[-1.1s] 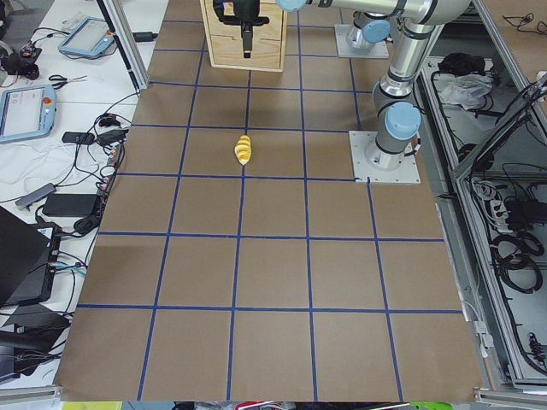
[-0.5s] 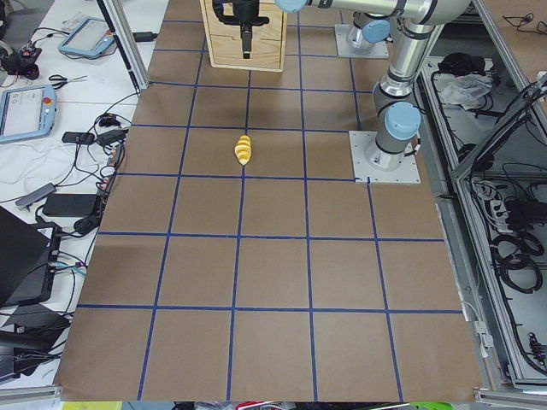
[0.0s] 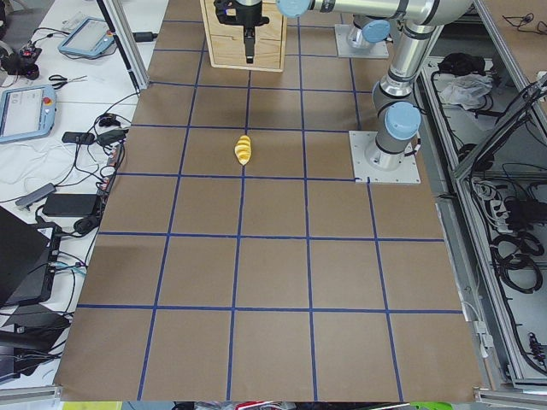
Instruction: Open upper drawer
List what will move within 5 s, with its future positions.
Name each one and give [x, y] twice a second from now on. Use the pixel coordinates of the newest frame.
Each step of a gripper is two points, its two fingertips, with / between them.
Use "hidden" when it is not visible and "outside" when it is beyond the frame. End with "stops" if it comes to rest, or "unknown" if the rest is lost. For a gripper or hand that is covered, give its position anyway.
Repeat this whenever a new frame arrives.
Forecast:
black robot gripper: [250, 63]/[250, 59] [245, 57]/[245, 53] [240, 50]/[241, 46] [236, 44]/[237, 40] [239, 42]/[240, 39] [242, 41]/[242, 38] [244, 41]/[244, 37] [244, 43]/[244, 39] [244, 45]/[244, 41] [244, 47]/[244, 44] [245, 50]/[245, 46]

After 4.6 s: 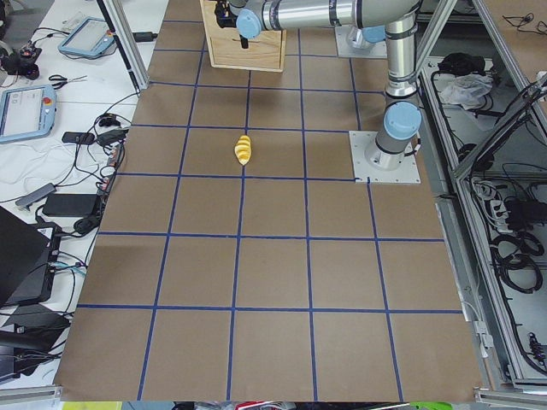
wooden drawer with black handle: [244, 8] [244, 8] [244, 11] [244, 13] [243, 17] [242, 21] [242, 25] [241, 28] stops
black robot gripper: [244, 48]/[244, 44] [245, 50]/[245, 47] [244, 52]/[244, 49] [243, 54]/[244, 50] [242, 58]/[243, 55] [242, 62]/[242, 59] [241, 66]/[242, 63] [241, 69]/[241, 66] [241, 70]/[241, 67] [241, 71]/[241, 67] [245, 68]/[245, 64]

